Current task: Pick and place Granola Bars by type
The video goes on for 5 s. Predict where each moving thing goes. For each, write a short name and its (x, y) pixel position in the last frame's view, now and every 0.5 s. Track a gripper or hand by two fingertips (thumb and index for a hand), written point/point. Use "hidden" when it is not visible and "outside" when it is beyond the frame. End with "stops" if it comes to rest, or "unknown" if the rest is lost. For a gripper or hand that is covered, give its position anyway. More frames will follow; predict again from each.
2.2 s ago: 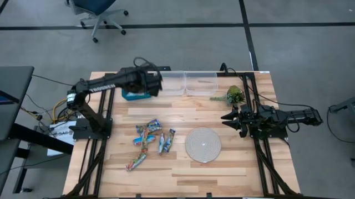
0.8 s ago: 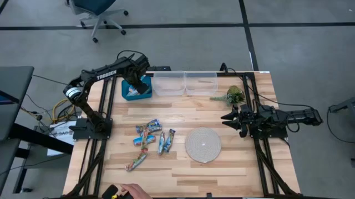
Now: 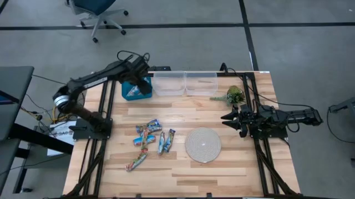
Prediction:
robot's left gripper: (140, 82)/(144, 85) (149, 109)/(152, 112) (144, 146)/(148, 149) (131, 153)/(135, 156) (135, 157)/(140, 162) (136, 159)/(140, 165) (136, 158)/(140, 163) (139, 160)/(139, 160) (144, 159)/(144, 159) (163, 132)/(163, 132) (169, 92)/(169, 92)

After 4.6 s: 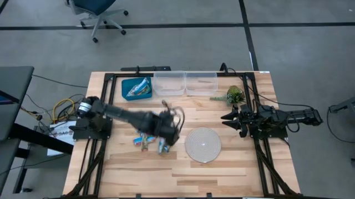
red and green granola bar: hidden hidden (165, 75) (174, 88) stops
robot's left gripper: (166, 127)/(166, 127) (169, 87)/(169, 87) (166, 72)/(166, 72) (165, 74)/(167, 76) (168, 86)/(170, 88) (157, 117)/(160, 120) (154, 135)/(157, 136) (155, 136)/(162, 139) (158, 140)/(165, 143) (161, 142)/(167, 145) (162, 143)/(166, 145)

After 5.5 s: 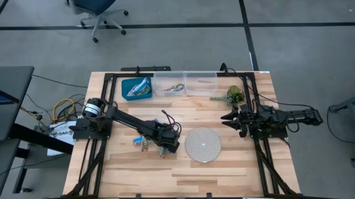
red and light blue granola bar: (164, 146) (164, 123) (164, 99) (164, 75) (167, 78) (169, 82) stops
human hand: outside outside outside outside (139, 195)/(145, 192) (148, 198)/(155, 195) outside outside outside outside outside
robot's left gripper: (166, 144)/(167, 145) (170, 121)/(171, 121) (172, 85)/(173, 86) (166, 74)/(168, 75) (166, 76)/(167, 79) (167, 75)/(168, 77) (164, 90)/(166, 92) (155, 115)/(160, 118) (140, 130)/(147, 133) (142, 140)/(149, 142) (141, 136)/(149, 138)

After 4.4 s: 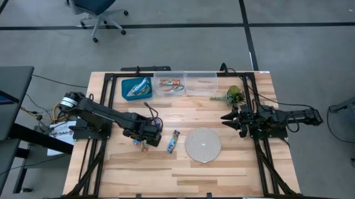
red and green granola bar: (145, 140) (145, 140) (145, 140) (146, 141) (148, 140) (151, 135) (155, 123) (158, 90) (161, 77) (165, 77) (169, 77)
robot's left gripper: (142, 139)/(149, 141) (142, 137)/(149, 139) (141, 135)/(148, 138) (144, 137)/(148, 138) (145, 137)/(147, 138) (149, 137)/(150, 137) (155, 120)/(157, 120) (163, 85)/(164, 86) (162, 74)/(163, 75) (167, 74)/(167, 75) (166, 72)/(167, 74)

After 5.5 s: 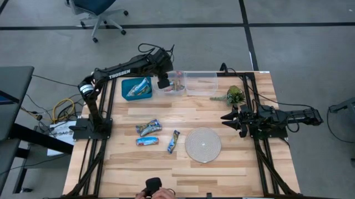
red and light blue granola bar: (147, 141) (147, 141) (147, 141) (147, 141) (147, 141) (147, 141) (147, 141) (147, 141) (147, 140) (149, 141) (157, 114)
robot's left gripper: (166, 71)/(167, 75) (167, 78)/(168, 82) (161, 103)/(162, 106) (150, 121)/(151, 126) (145, 137)/(145, 142) (148, 136)/(148, 140) (148, 137)/(148, 143) (147, 137)/(147, 144) (146, 138)/(146, 142) (148, 141)/(148, 142) (165, 127)/(166, 128)

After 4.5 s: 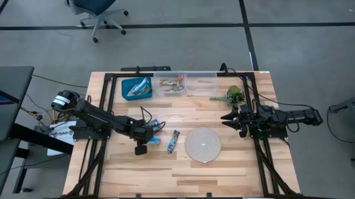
red and light blue granola bar: (149, 141) (157, 114) (164, 87) (166, 80) (165, 83) stops
robot's left gripper: (148, 141)/(148, 142) (165, 127)/(166, 128) (171, 86)/(172, 86) (168, 77)/(169, 78) (168, 78)/(171, 80) (168, 87)/(170, 89) (159, 103)/(160, 105) (145, 120)/(147, 122) (144, 121)/(147, 126) (146, 121)/(149, 126) (146, 124)/(148, 129)

